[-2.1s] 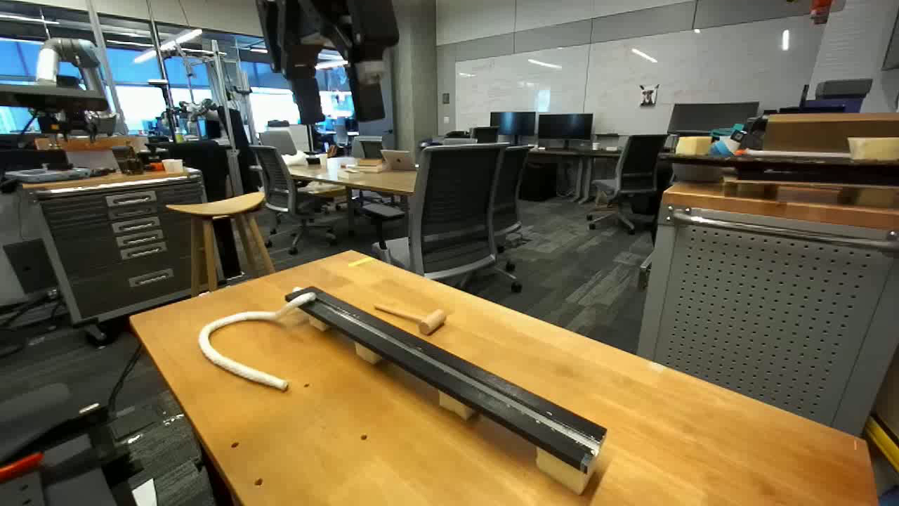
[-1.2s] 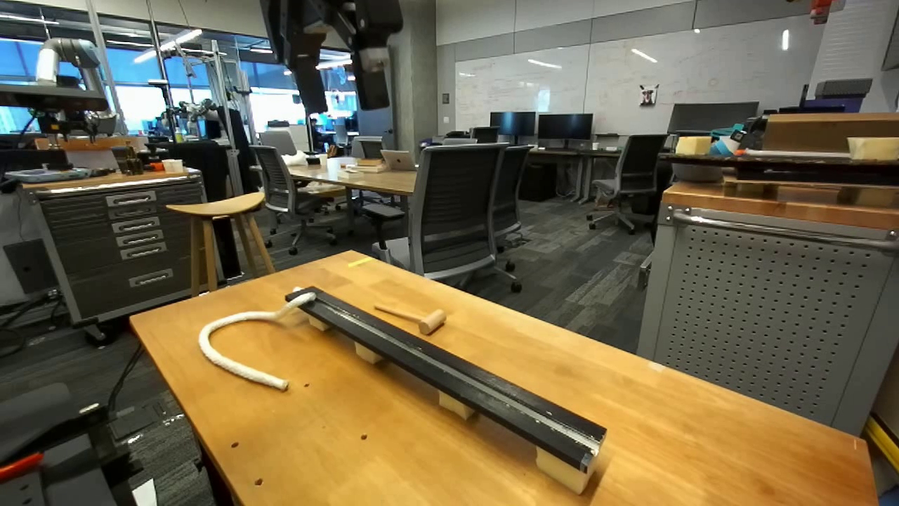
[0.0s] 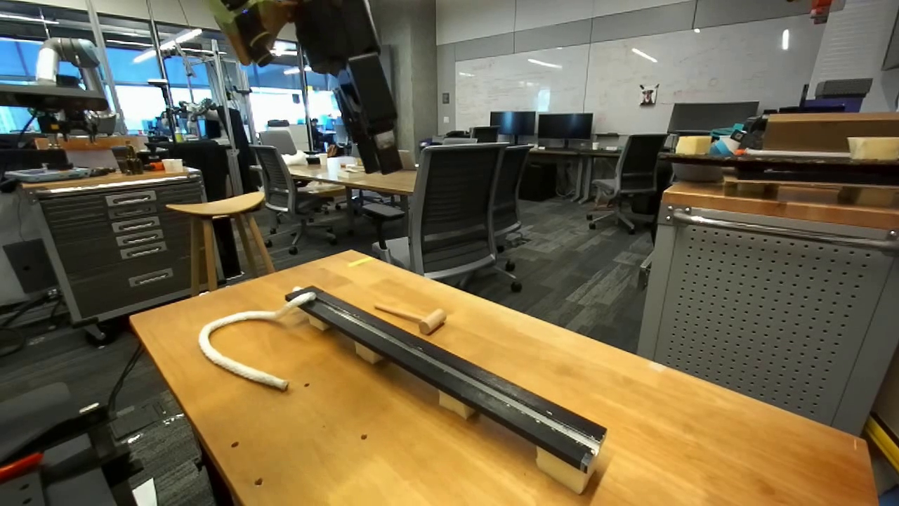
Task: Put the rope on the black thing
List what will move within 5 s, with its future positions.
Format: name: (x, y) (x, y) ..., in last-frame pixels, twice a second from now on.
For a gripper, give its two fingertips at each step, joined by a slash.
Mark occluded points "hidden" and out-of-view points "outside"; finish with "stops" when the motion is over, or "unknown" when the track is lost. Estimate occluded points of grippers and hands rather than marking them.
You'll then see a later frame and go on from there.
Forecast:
gripper: (395, 171)/(377, 172) (356, 186)/(356, 184) (356, 168)/(350, 169) (341, 203)/(341, 193) (310, 268)/(322, 245) (298, 326)/(319, 293) (279, 377)/(309, 341) (250, 392)/(285, 356) (258, 387)/(277, 367) (275, 385)/(279, 380) (280, 382)/(283, 378)

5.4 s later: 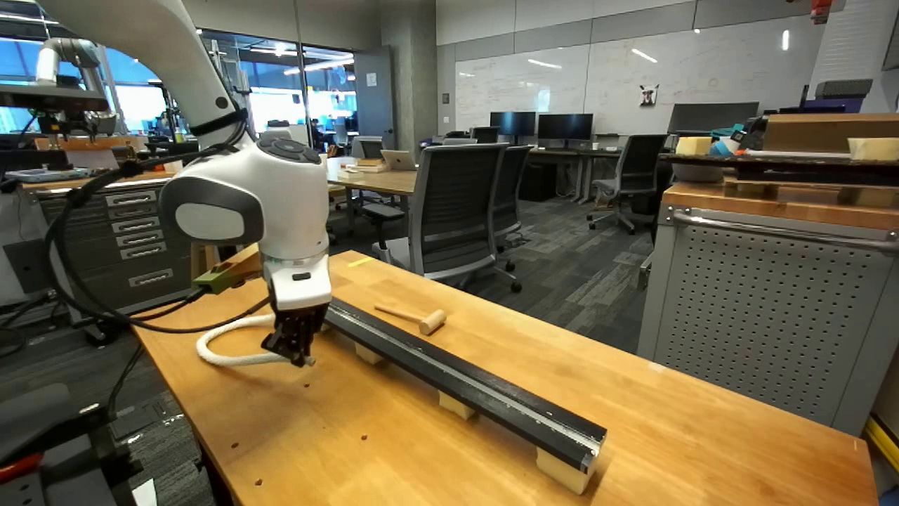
white rope: (253, 336) (295, 330) (337, 324) (378, 319) (400, 312) (423, 305) (428, 321) (432, 338) (436, 354) (441, 361) (444, 362)
gripper: (298, 363)/(302, 359) (335, 345)/(338, 340) (391, 313)/(395, 308) (461, 278)/(464, 272) (505, 267)/(509, 261) (530, 295)/(534, 290) (548, 315)/(552, 310) (540, 352)/(543, 346) (545, 396)/(548, 390) (559, 419)/(562, 413) (565, 425)/(569, 419)

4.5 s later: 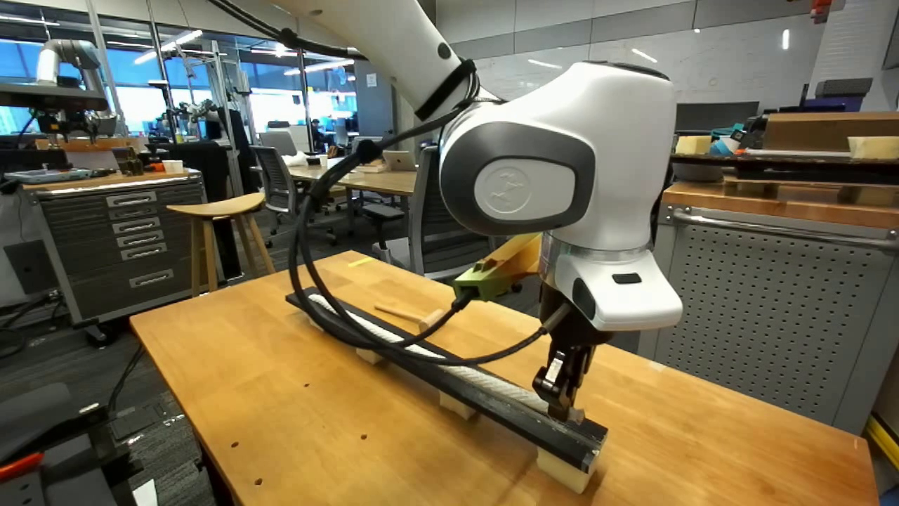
white rope: (441, 361) (444, 362) (446, 363) (449, 364) (451, 363) (454, 363) (458, 366) (468, 374) stops
black rail on wooden blocks: (445, 377) (446, 377) (447, 378) (448, 378) (449, 378) (450, 378) (452, 380) (461, 385) stops
gripper: (558, 419)/(561, 413) (565, 425)/(568, 419) (567, 427)/(570, 422) (569, 425)/(572, 419) (574, 420)/(577, 414) (579, 420)/(581, 414) (583, 426)/(585, 421) (599, 438)/(601, 432) (608, 435)/(611, 429) (603, 455)/(605, 449) (601, 455)/(605, 449)

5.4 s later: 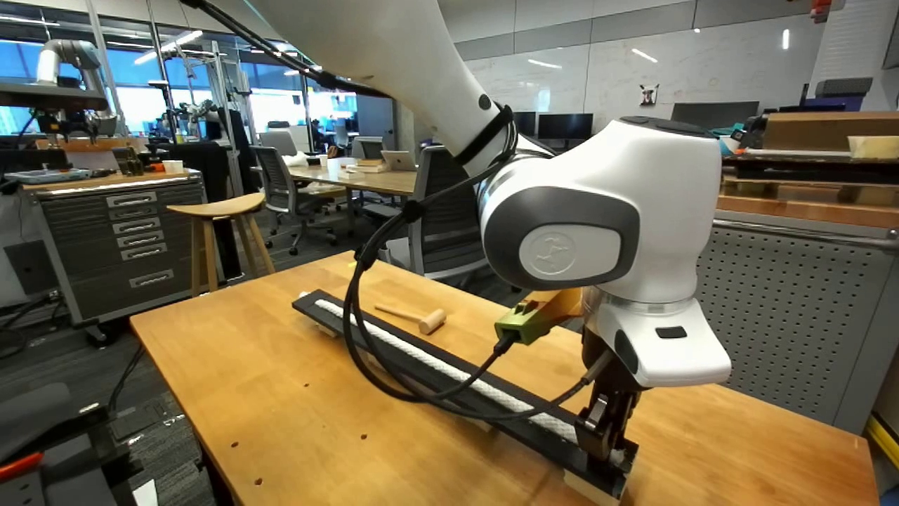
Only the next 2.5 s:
gripper: (599, 464)/(611, 441) (594, 461)/(623, 410) (576, 402)/(599, 352) (497, 339)/(508, 297) (424, 313)/(425, 281) (358, 307)/(354, 280)

